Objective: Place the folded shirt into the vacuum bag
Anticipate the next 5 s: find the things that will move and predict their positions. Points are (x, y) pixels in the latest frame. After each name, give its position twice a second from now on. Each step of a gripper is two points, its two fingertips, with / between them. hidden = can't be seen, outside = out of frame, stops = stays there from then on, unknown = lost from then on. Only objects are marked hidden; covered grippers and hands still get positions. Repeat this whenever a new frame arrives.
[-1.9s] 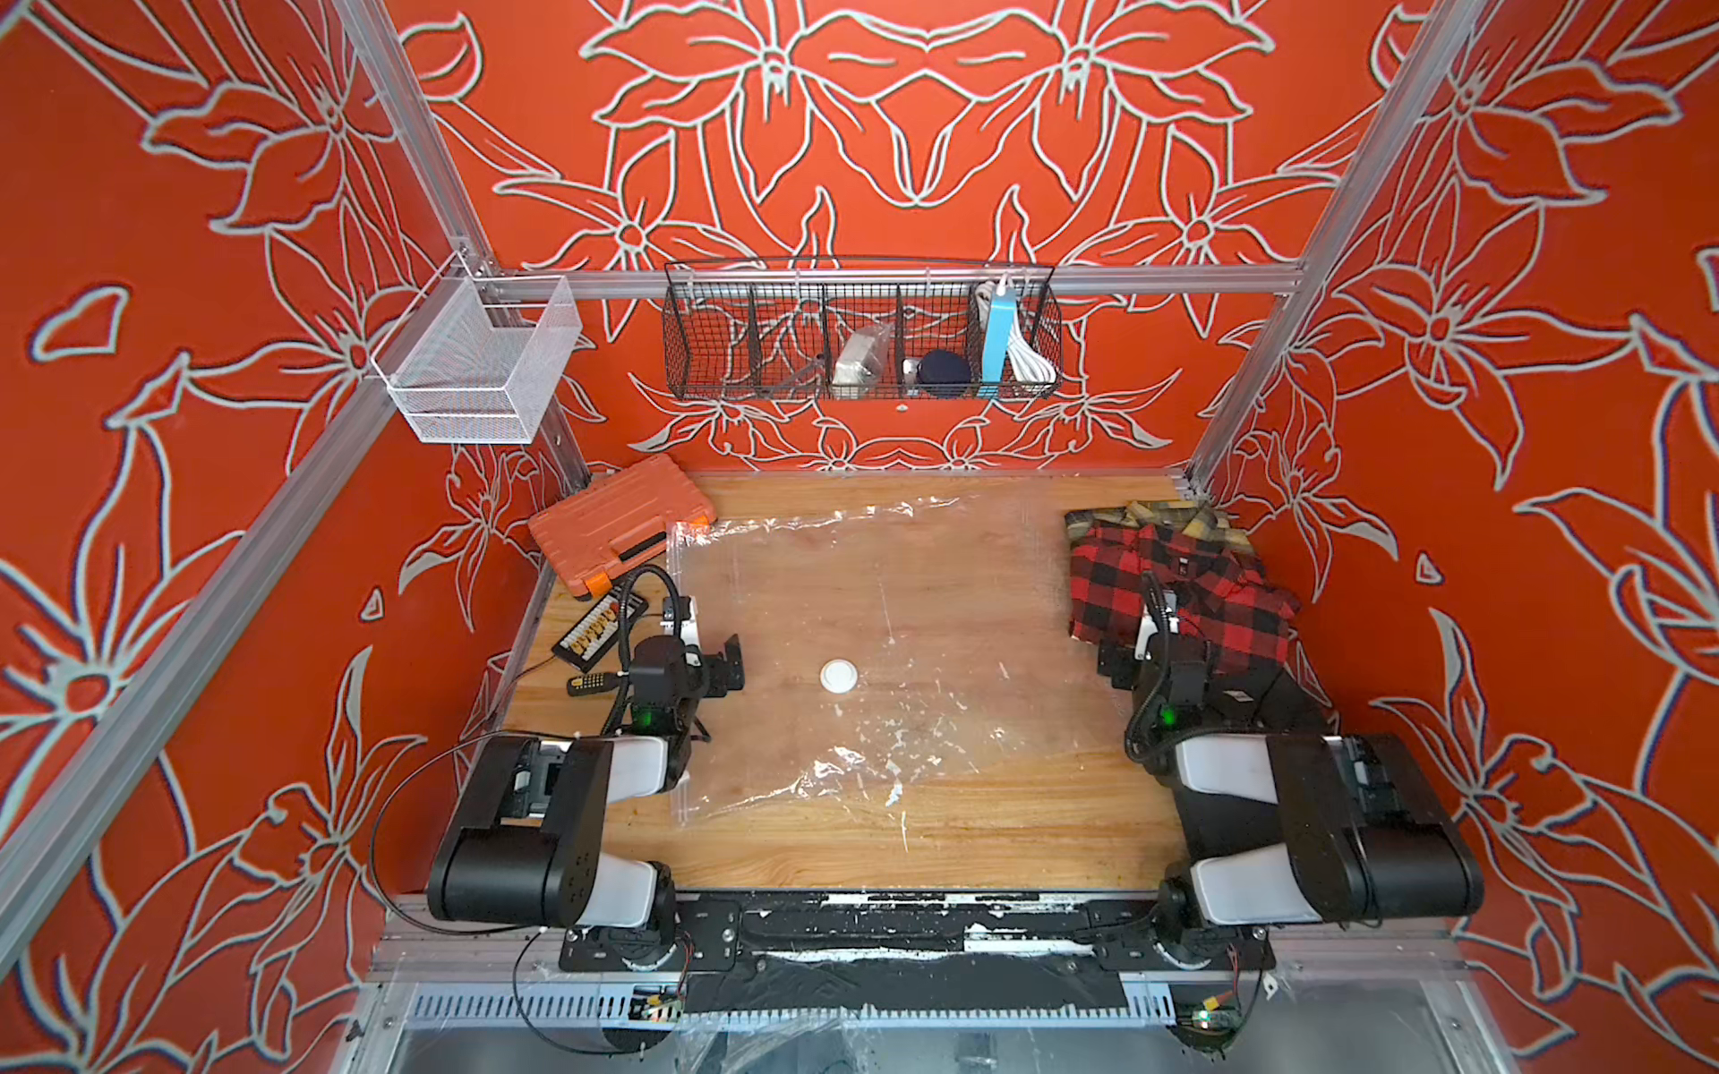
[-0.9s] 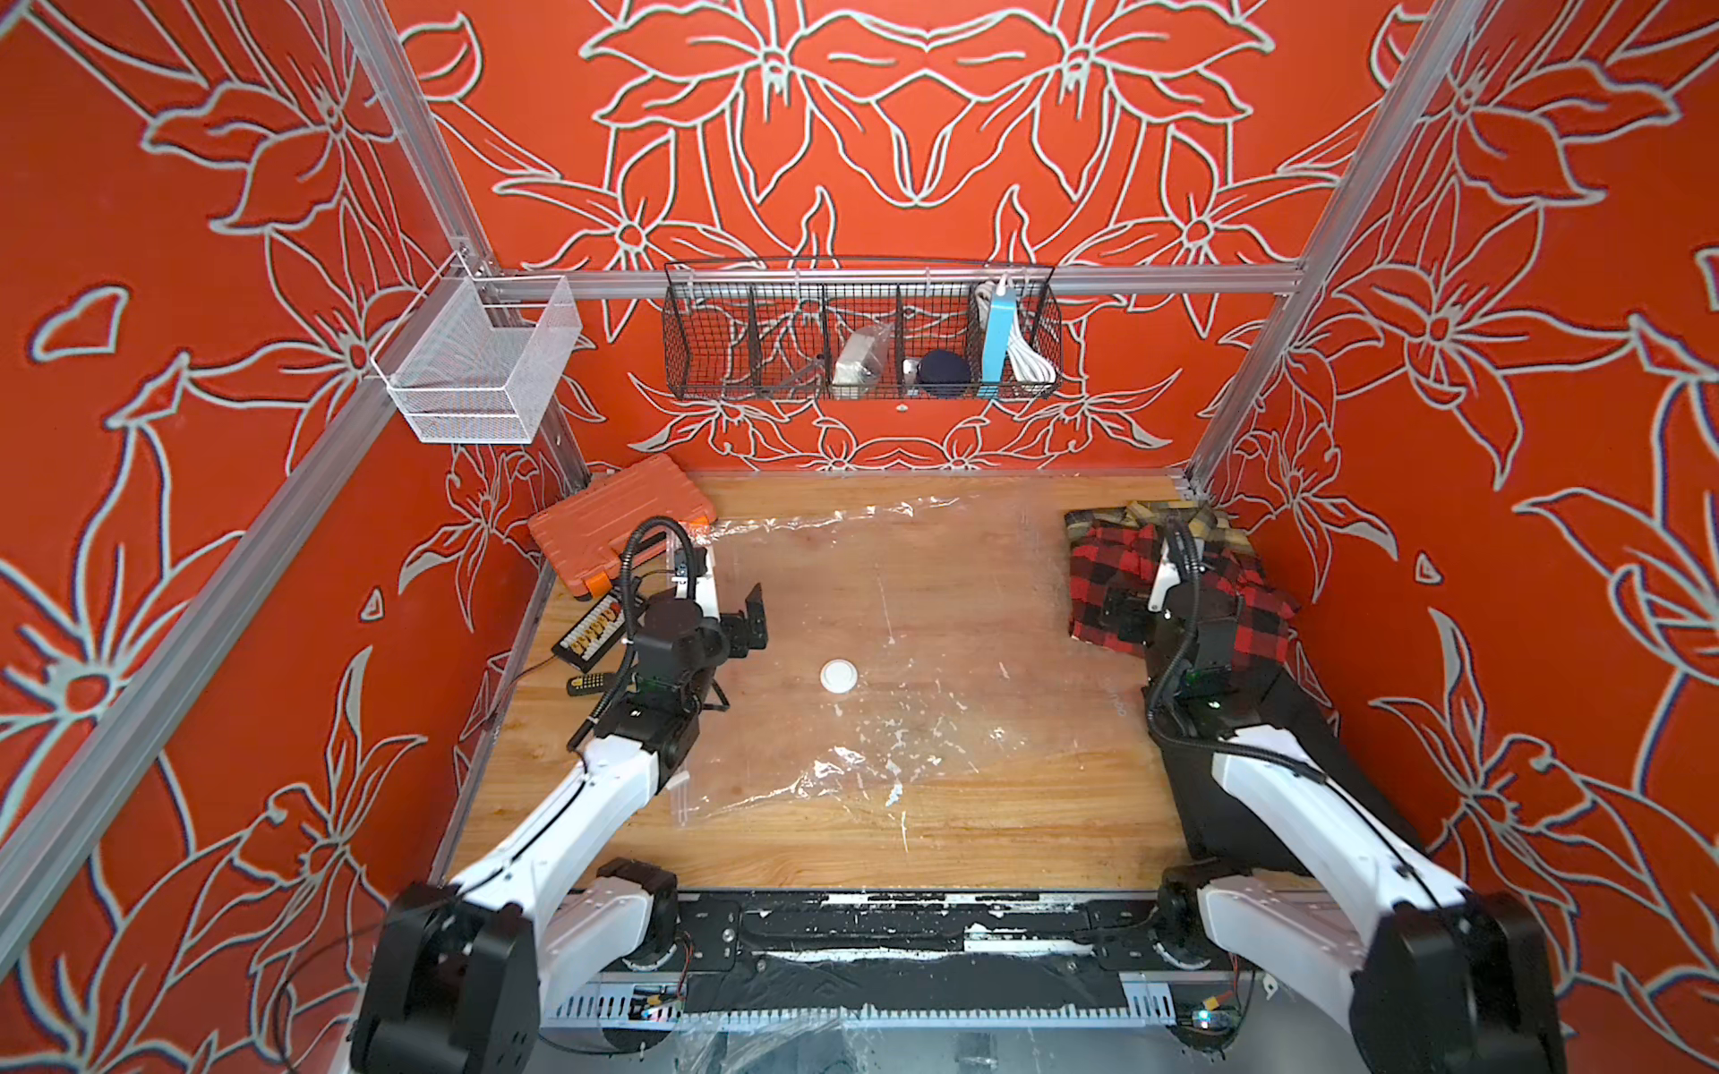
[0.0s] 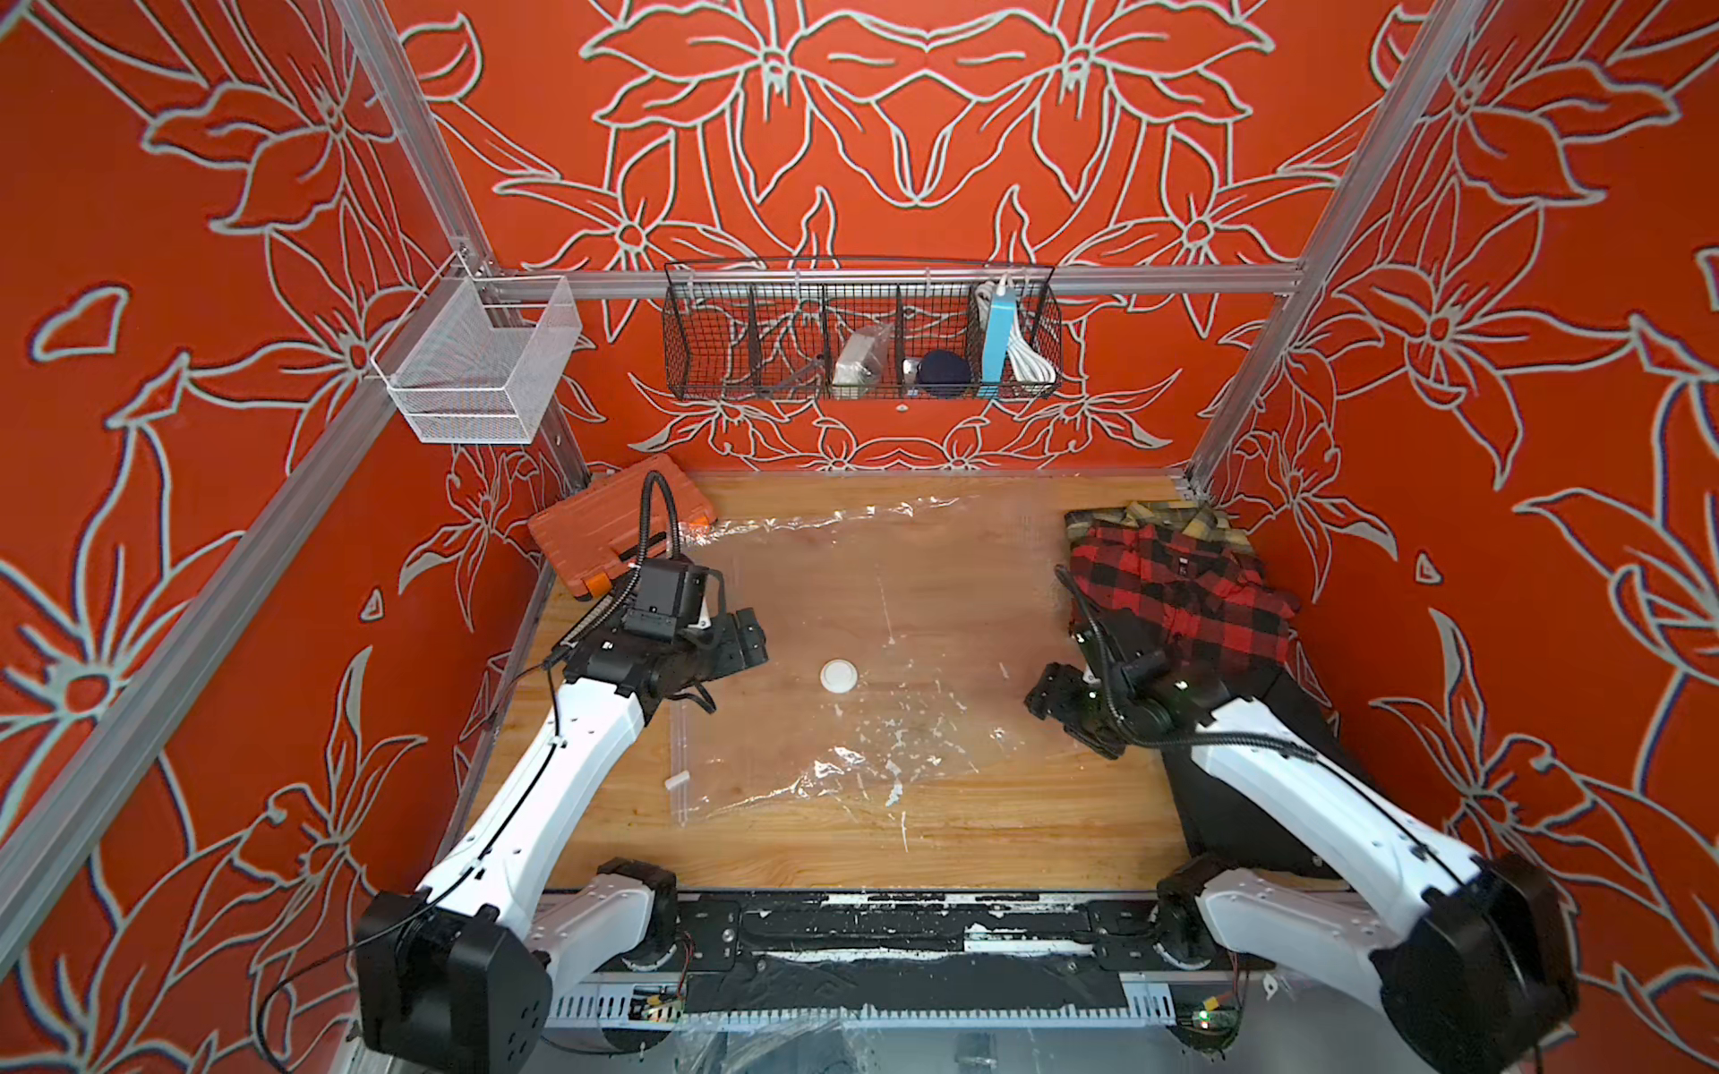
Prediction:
clear plastic vacuum bag: (897, 642) (897, 642) (897, 642) (902, 643) (901, 644) (878, 640) (867, 640) (860, 641) (845, 638) (827, 635) (848, 636)
robot's left gripper: (703, 655)/(761, 634) (657, 675)/(705, 643) (663, 675)/(701, 650) (684, 682)/(705, 670) (699, 656)/(699, 656) (711, 668)/(711, 668) (719, 698)/(719, 698) (724, 692)/(724, 692) (731, 705)/(731, 705) (820, 731)/(820, 731) (883, 714)/(885, 713)
robot's right gripper: (1030, 700)/(1072, 726) (983, 666)/(1028, 680) (974, 676)/(1017, 685) (972, 684)/(1015, 691) (968, 684)/(1008, 690) (916, 617)/(949, 624) (931, 626)/(973, 631) (1009, 707)/(1051, 728) (972, 647)/(1001, 665) (923, 565)/(956, 578) (981, 628)/(1027, 643)

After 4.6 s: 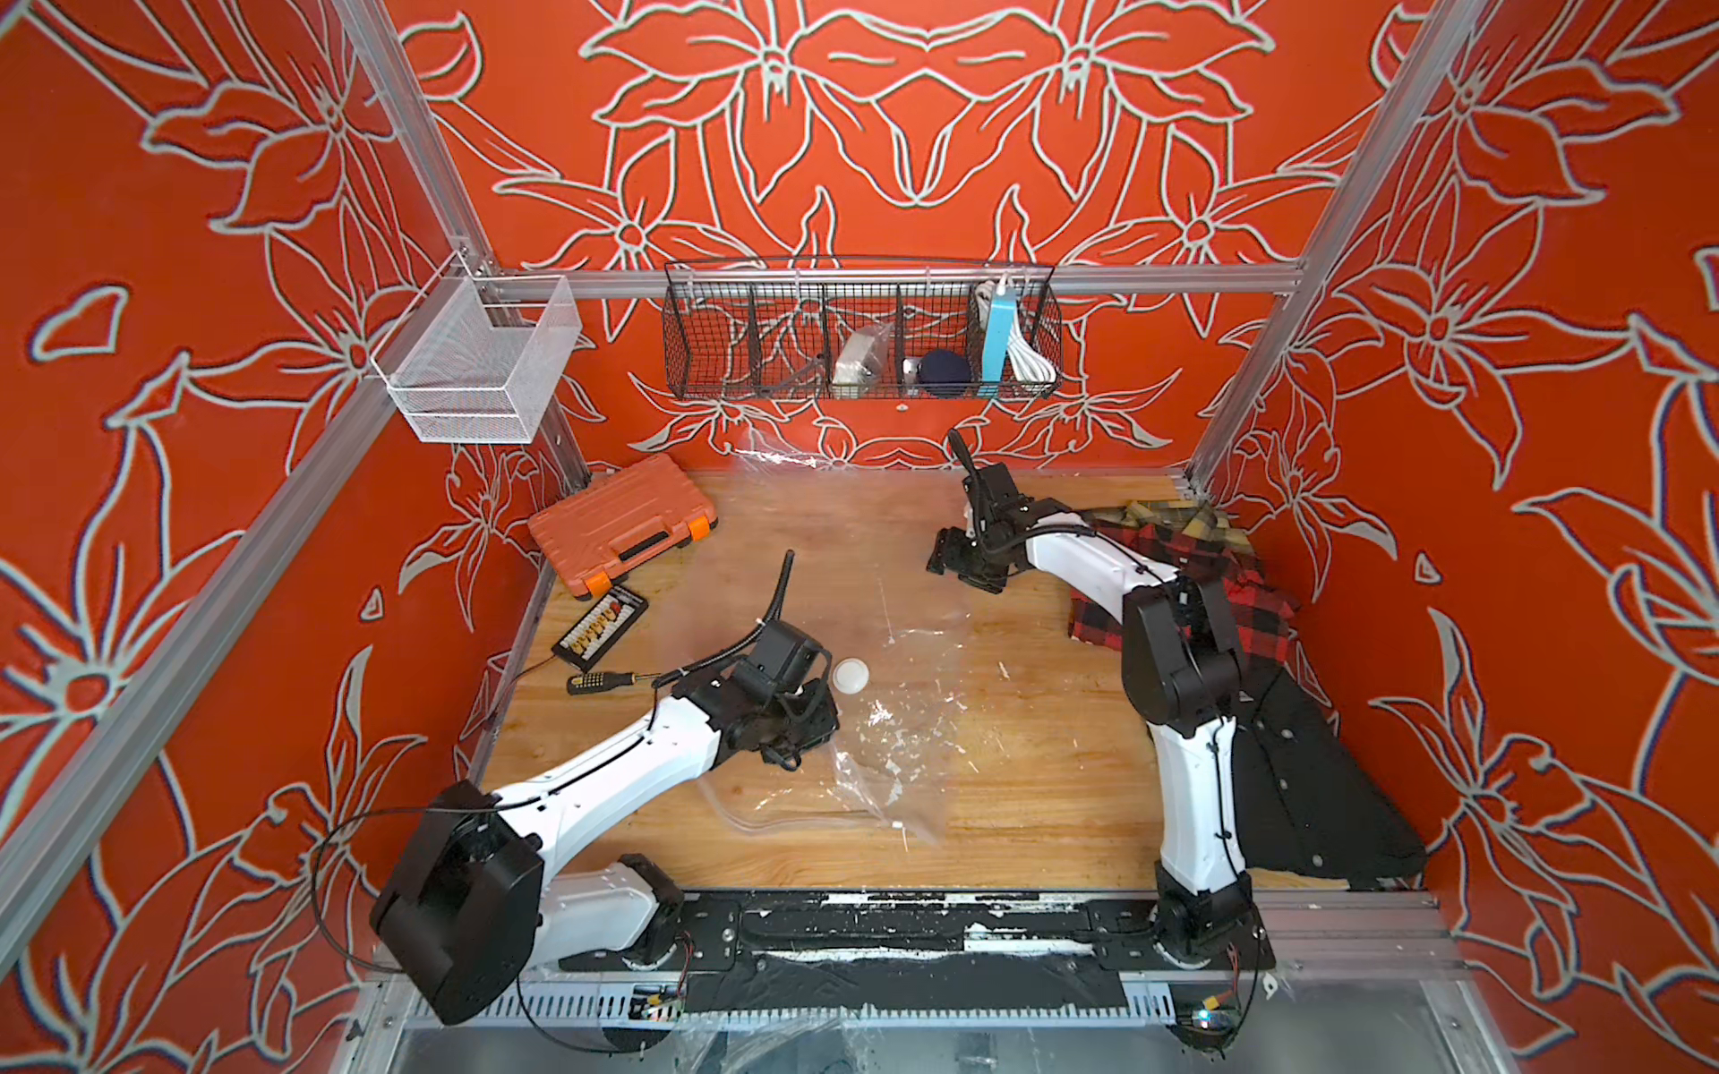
clear plastic vacuum bag: (833, 636) (850, 636) (868, 636) (873, 644) (873, 652) (873, 652) (873, 652) (873, 652) (873, 652) (859, 656) (844, 661)
black folded button shirt: (1273, 779) (1273, 779) (1273, 779) (1273, 779) (1273, 779) (1273, 779) (1269, 778) (1249, 774) (1193, 761) (1105, 734) (1034, 712)
robot's left gripper: (830, 729)/(831, 729) (889, 711)/(892, 709) (934, 704)/(953, 694) (855, 676)/(895, 666) (825, 696)/(866, 689) (853, 683)/(893, 680) (864, 676)/(902, 673) (854, 685)/(893, 683) (849, 700)/(887, 696) (874, 720)/(911, 718) (873, 735)/(906, 732)
robot's right gripper: (927, 566)/(963, 579) (982, 648)/(1029, 663) (995, 675)/(1043, 683) (963, 704)/(1007, 709) (939, 677)/(986, 674) (1108, 712)/(1180, 722) (1137, 737)/(1203, 761) (1130, 742)/(1150, 752) (1114, 721)/(1114, 722) (1023, 676)/(1023, 676) (939, 671)/(940, 671)

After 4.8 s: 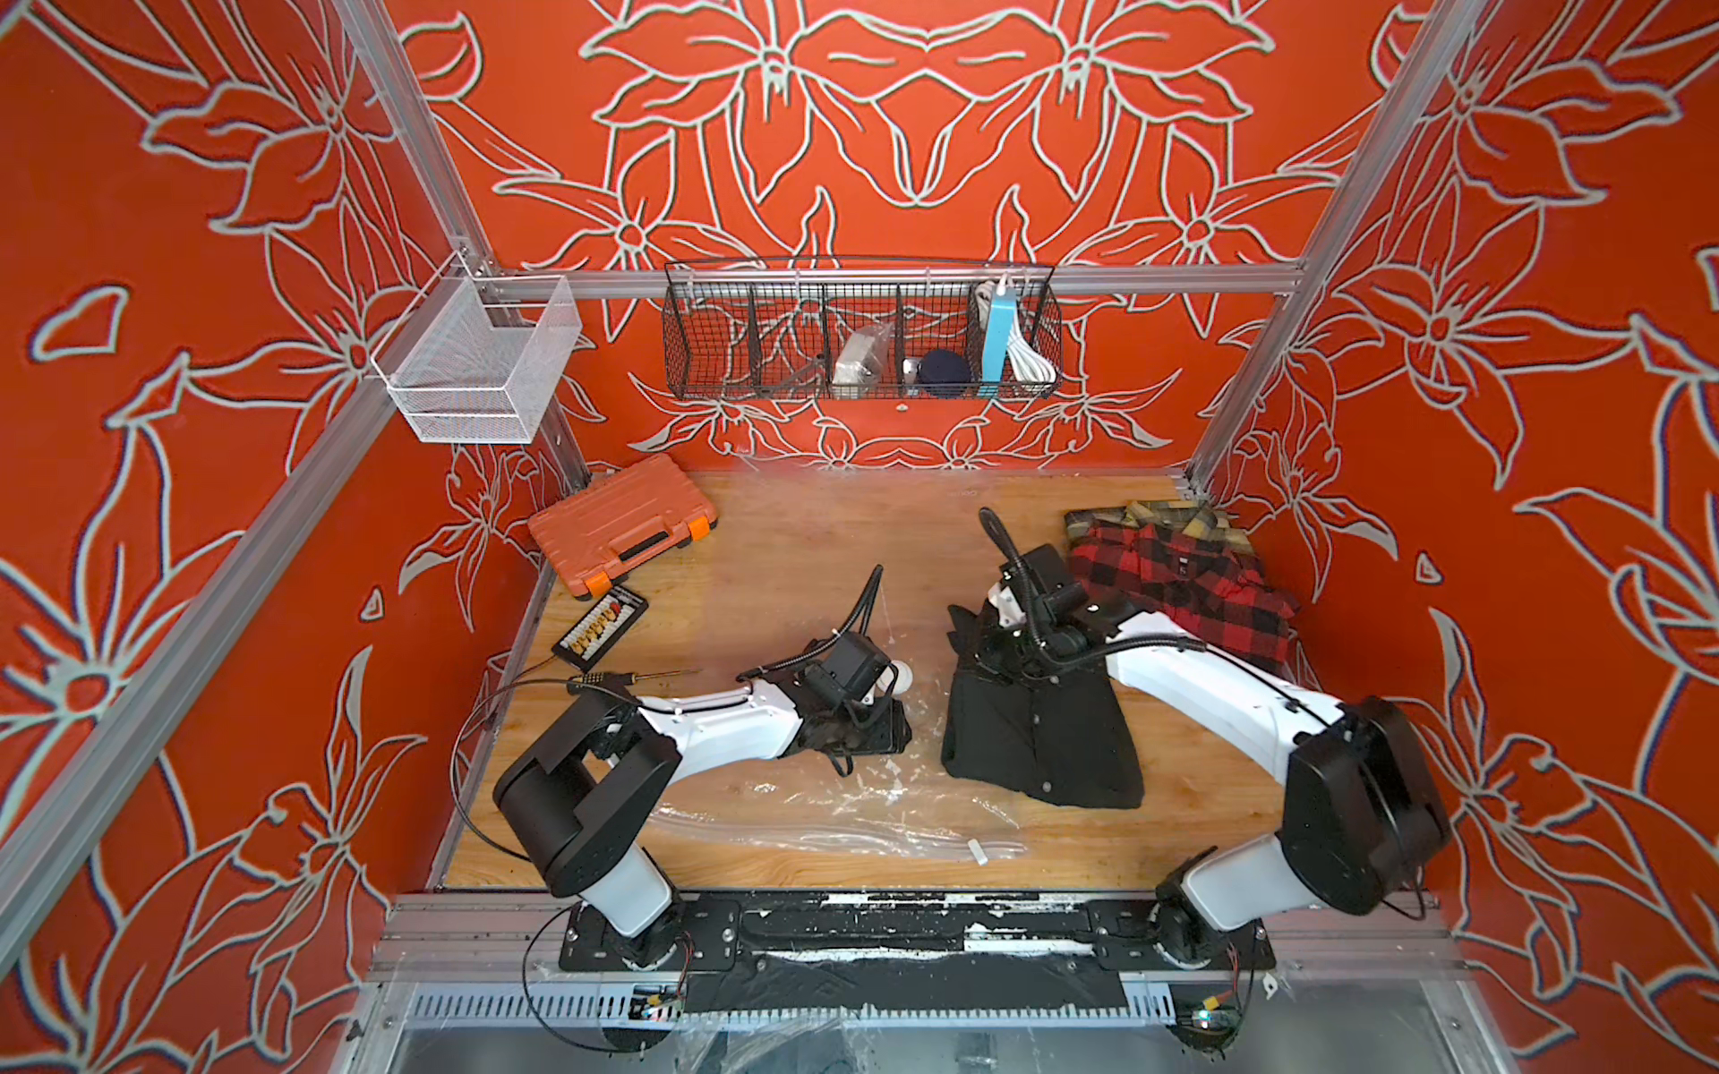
clear plastic vacuum bag: (846, 661) (841, 661) (835, 661) (835, 661) (835, 661) (824, 661) stops
black folded button shirt: (1037, 712) (1027, 712) (1018, 712) (1018, 711) (1018, 709) (984, 710) (950, 711) (943, 712) (946, 713) (957, 712) (966, 710)
robot's left gripper: (876, 739)/(910, 736) (857, 711)/(897, 704) (882, 733)/(929, 724) (921, 730)/(957, 722) (954, 725)/(956, 724) (914, 677)/(914, 677) (875, 730)/(875, 730) (814, 733)/(844, 728) (935, 726)/(954, 725) (933, 745)/(948, 743) (917, 739)/(931, 737)
robot's right gripper: (960, 668)/(960, 668) (917, 671)/(935, 678) (1043, 675)/(1087, 698) (1078, 717)/(1117, 750) (1074, 731)/(1076, 734) (1030, 669)/(1032, 670) (999, 711)/(1007, 716) (1016, 703)/(1045, 726) (1000, 717)/(1020, 739) (1014, 712)/(1015, 712) (1012, 691)/(1014, 691)

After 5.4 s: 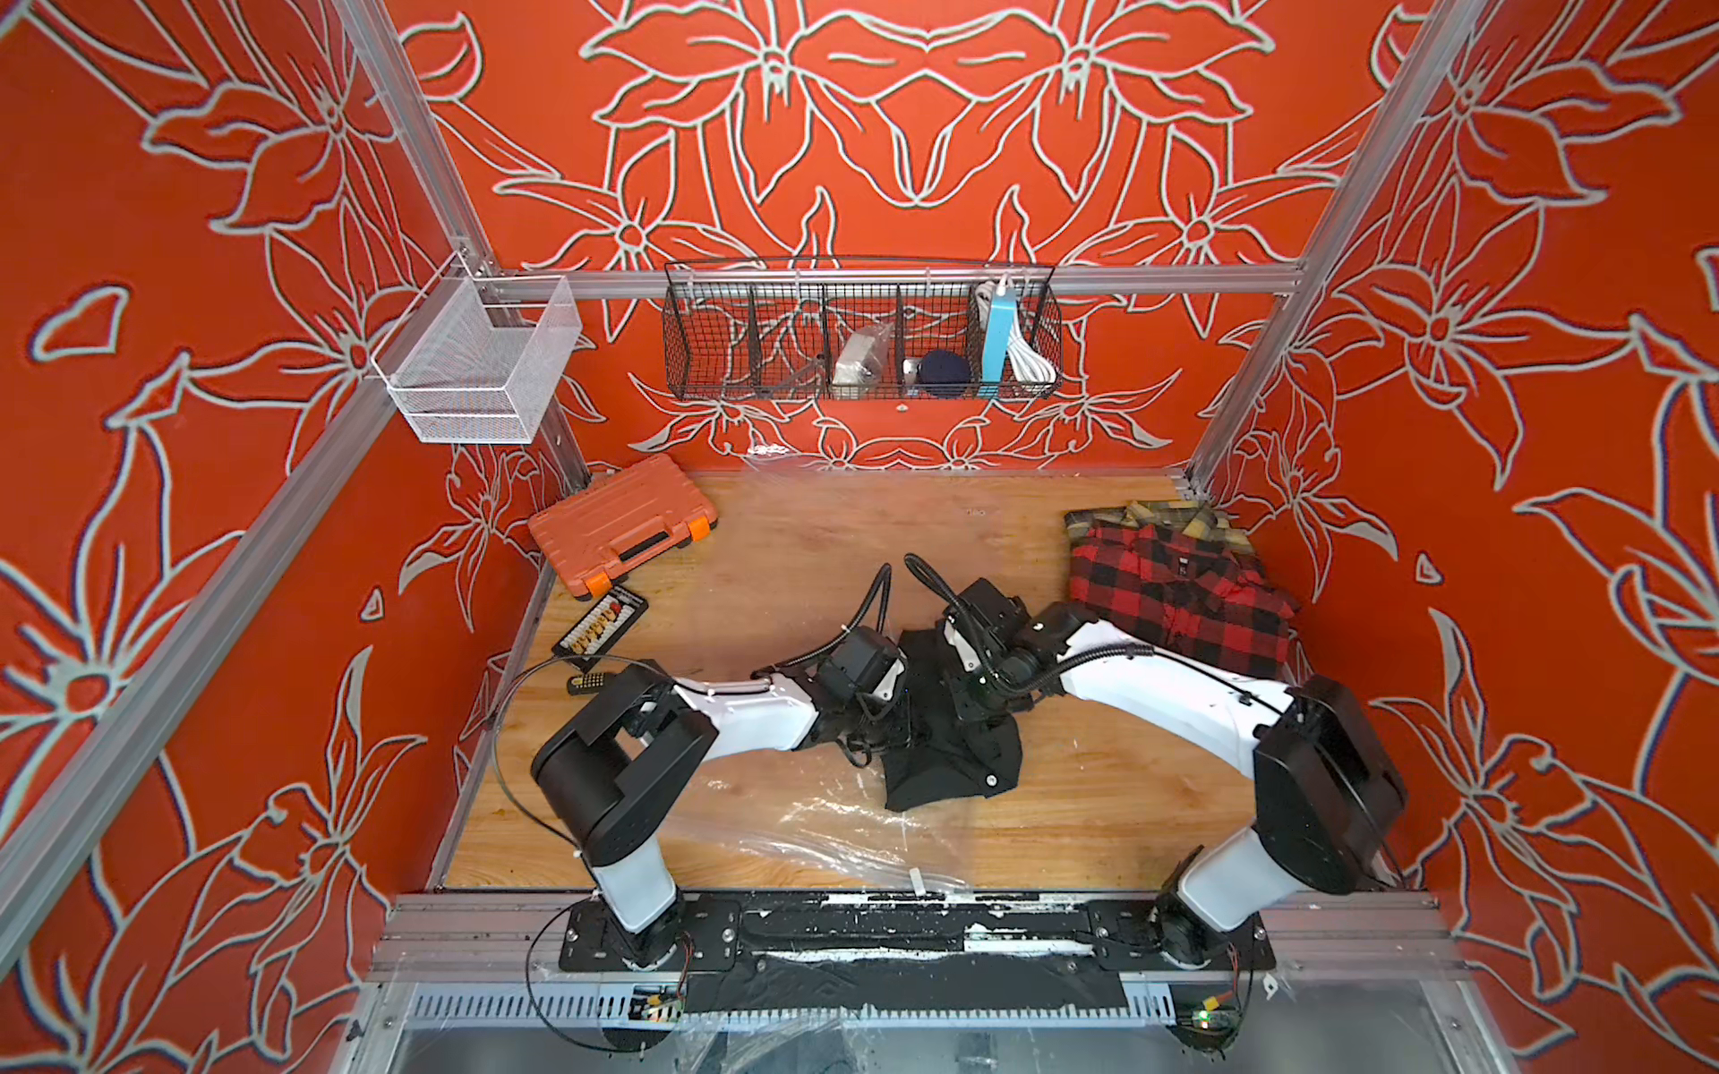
clear plastic vacuum bag: (819, 661) (819, 661) (820, 661) (821, 661) (846, 661) (865, 655) (865, 655) (875, 646) stops
black folded button shirt: (951, 717) (937, 717) (937, 715) (937, 713) (972, 690) (991, 631) (975, 717) (979, 697) (985, 652) (990, 667) (986, 685)
robot's left gripper: (916, 739)/(931, 736) (867, 760)/(882, 755) (881, 757)/(887, 755) (824, 716)/(832, 713) (817, 719)/(825, 714) (822, 730)/(832, 725) (825, 730)/(835, 726) (826, 731)/(838, 727) (832, 742)/(858, 738) (840, 742)/(875, 747) (830, 742)/(871, 753)
robot's right gripper: (958, 712)/(960, 712) (953, 707)/(955, 706) (906, 727)/(937, 721) (897, 761)/(952, 735) (972, 717)/(985, 708) (996, 650)/(1003, 645) (971, 728)/(980, 724) (978, 715)/(987, 712) (989, 670)/(998, 666) (972, 724)/(981, 721) (987, 709)/(996, 706)

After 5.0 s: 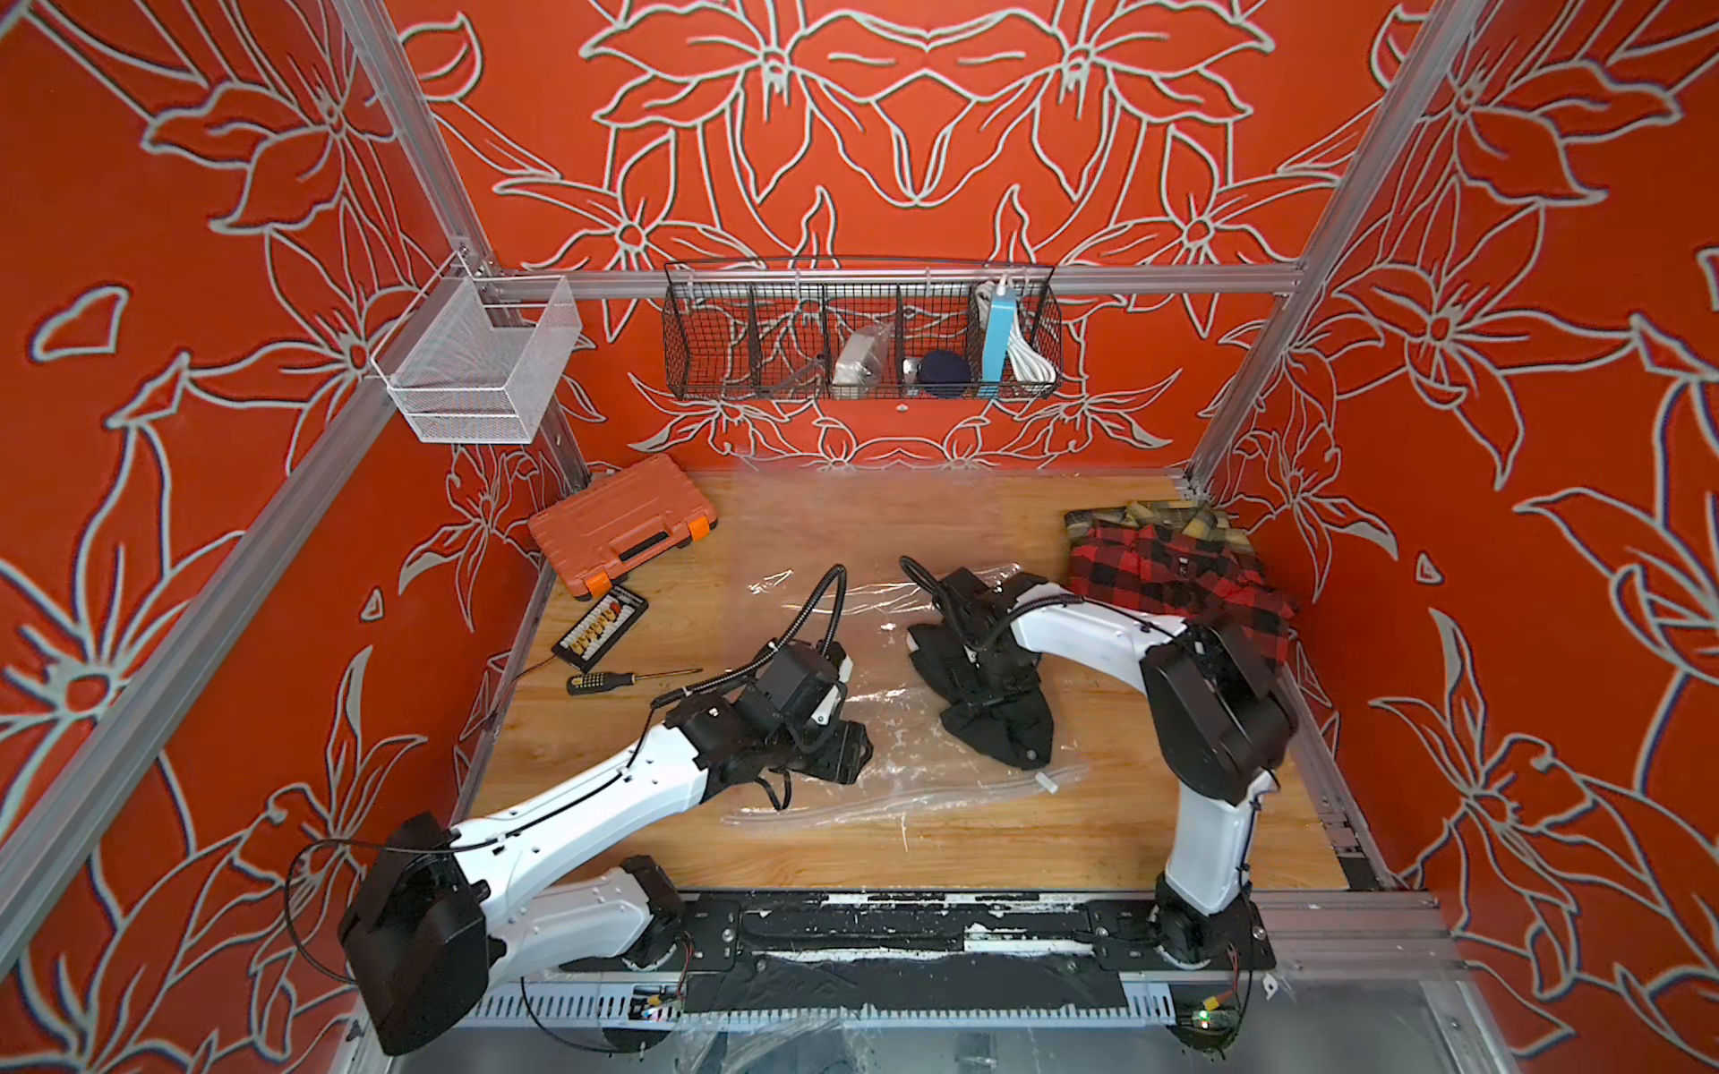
clear plastic vacuum bag: (886, 642) (884, 636) (884, 636) (884, 636) (885, 636) (889, 631) (896, 619) (904, 612) (907, 611) (904, 616) (897, 623)
black folded button shirt: (986, 685) (988, 647) (988, 647) (988, 647) (1002, 638) (1017, 667) (1005, 756) (1005, 779) (1001, 769) (979, 761) (983, 755)
robot's left gripper: (830, 742)/(871, 753) (849, 764)/(897, 800) (871, 753)/(909, 795) (870, 731)/(890, 759) (883, 757)/(883, 757) (894, 726)/(894, 726) (926, 679)/(926, 679) (942, 656)/(942, 656) (949, 648)/(949, 648) (941, 665)/(941, 665) (952, 673)/(952, 673)
robot's right gripper: (987, 708)/(996, 706) (995, 662)/(1004, 659) (995, 662)/(1003, 659) (995, 662)/(1003, 659) (997, 658)/(1005, 655) (1029, 666)/(1039, 665) (977, 773)/(986, 770) (1004, 806)/(1013, 802) (979, 797)/(986, 791) (972, 799)/(979, 796) (963, 766)/(971, 762)

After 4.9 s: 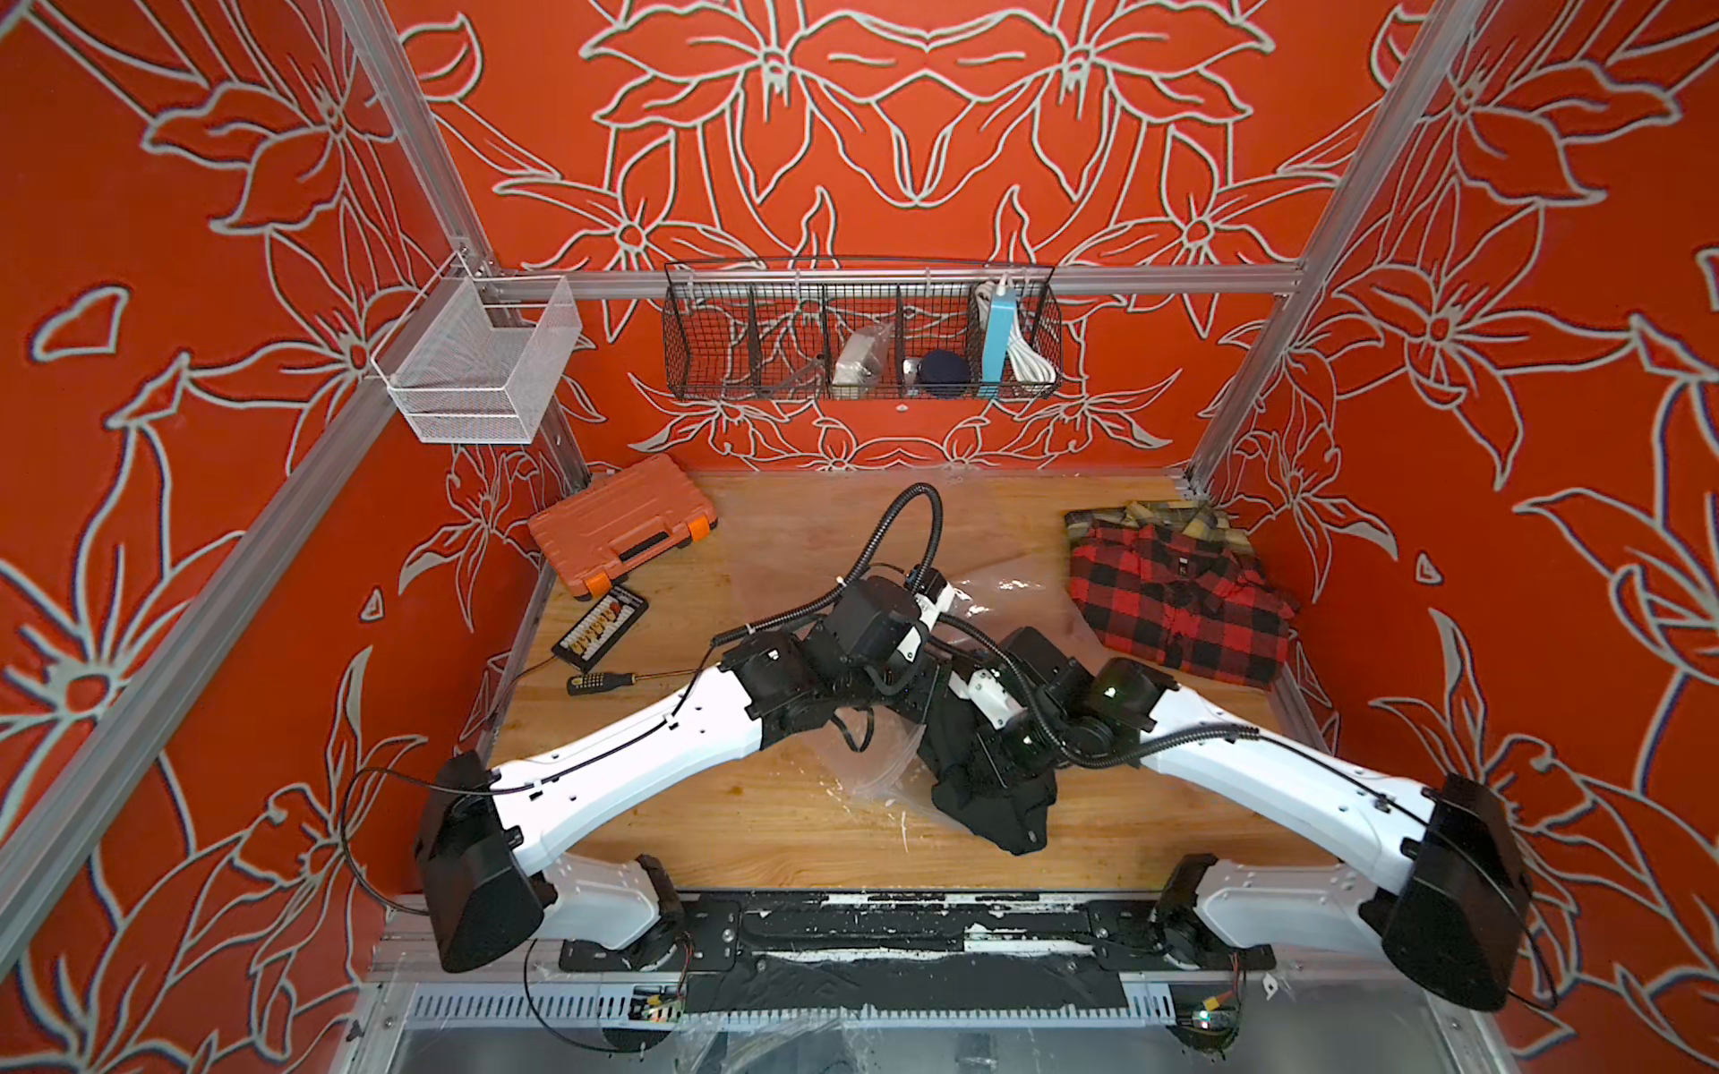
black folded button shirt: (986, 757) (974, 750) (966, 745) (968, 745) (972, 747) (970, 738) (943, 682) (937, 679) (924, 663) (912, 638) (906, 630)
robot's left gripper: (951, 677)/(951, 677) (947, 678)/(947, 678) (936, 679)/(936, 679) (942, 678)/(942, 678) (957, 708)/(957, 708) (980, 710)/(980, 710) (983, 720)/(983, 720) (991, 721)/(991, 721) stops
robot's right gripper: (967, 772)/(975, 768) (958, 763)/(966, 759) (929, 766)/(963, 743) (983, 757)/(1031, 733) (1018, 806)/(1050, 812) (999, 778)/(1019, 792) (967, 698)/(991, 715) (983, 731)/(1010, 760) (966, 715)/(973, 726) (947, 673)/(948, 674) (932, 682)/(933, 683)

